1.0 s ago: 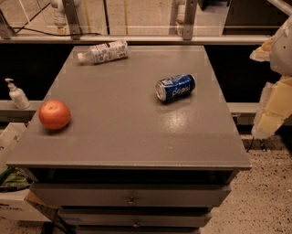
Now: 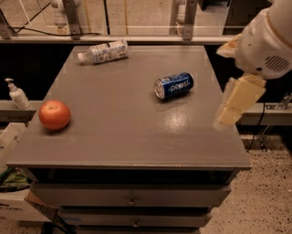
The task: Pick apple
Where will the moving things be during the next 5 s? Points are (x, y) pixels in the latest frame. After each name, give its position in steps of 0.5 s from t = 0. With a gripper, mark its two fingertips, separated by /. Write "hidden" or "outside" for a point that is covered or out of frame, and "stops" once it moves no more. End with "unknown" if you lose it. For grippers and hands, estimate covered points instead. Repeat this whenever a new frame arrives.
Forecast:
robot gripper: (220, 127)/(218, 52) (164, 146)/(163, 71) (142, 156)/(140, 82) (138, 152)/(140, 80) (117, 144)/(129, 79) (96, 138)/(115, 78) (80, 135)/(102, 79) (69, 135)/(93, 81) (63, 139)/(87, 82) (47, 143)/(69, 85) (42, 140)/(65, 85)

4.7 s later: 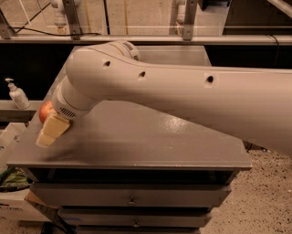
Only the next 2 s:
red apple: (55, 115) (55, 115) (55, 113) (56, 110) (56, 106)
robot gripper: (41, 144)/(63, 86) (42, 138)/(66, 85) (44, 132)/(65, 93) (46, 127)/(62, 100) (46, 122)/(61, 97)

